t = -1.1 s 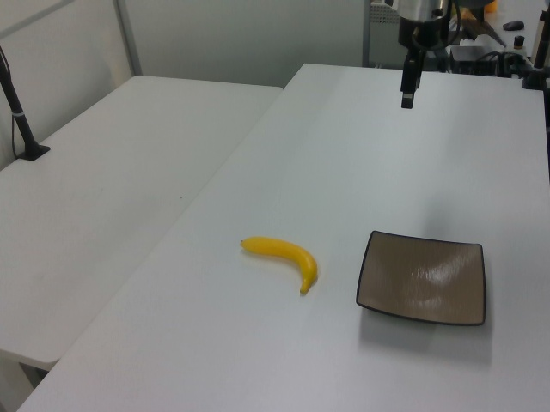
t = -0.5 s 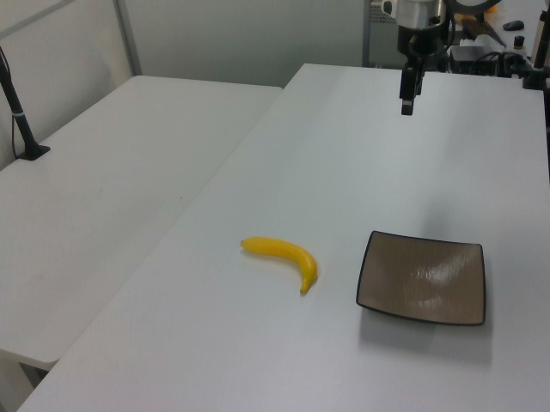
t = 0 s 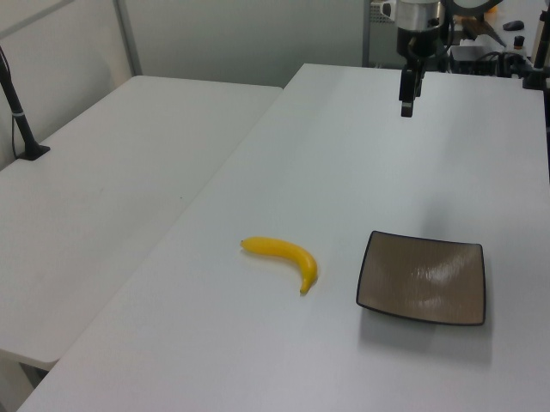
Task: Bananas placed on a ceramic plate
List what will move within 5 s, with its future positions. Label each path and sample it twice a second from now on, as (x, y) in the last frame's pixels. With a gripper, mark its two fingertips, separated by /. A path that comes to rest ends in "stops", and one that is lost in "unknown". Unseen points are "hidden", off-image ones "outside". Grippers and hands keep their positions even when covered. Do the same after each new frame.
yellow banana: (286, 255) (286, 255) (286, 255) (286, 255) (287, 255) (279, 257) (268, 252) (268, 226) (320, 199) (390, 211) (428, 258)
gripper: (415, 98)/(406, 117) (412, 110)/(403, 128) (376, 140)/(358, 153) (332, 180)/(309, 188) (304, 223)/(280, 231) (292, 256)/(272, 265) (277, 259)/(269, 263) (267, 221)/(258, 223) (332, 188)/(325, 193) (402, 204)/(398, 211) (426, 225)/(423, 240)

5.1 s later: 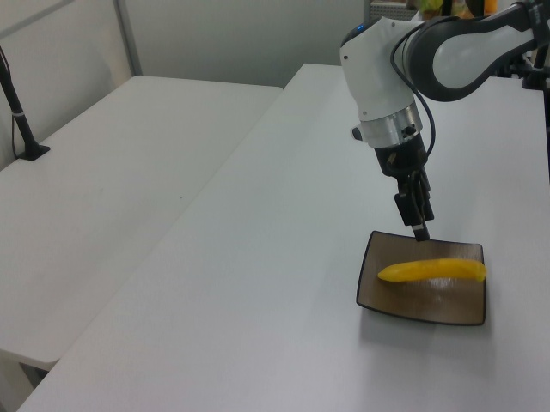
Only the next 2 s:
gripper: (427, 221)/(422, 240) (409, 191)/(405, 221) (379, 149)/(367, 173) (391, 107)/(378, 129) (398, 100)/(382, 117)

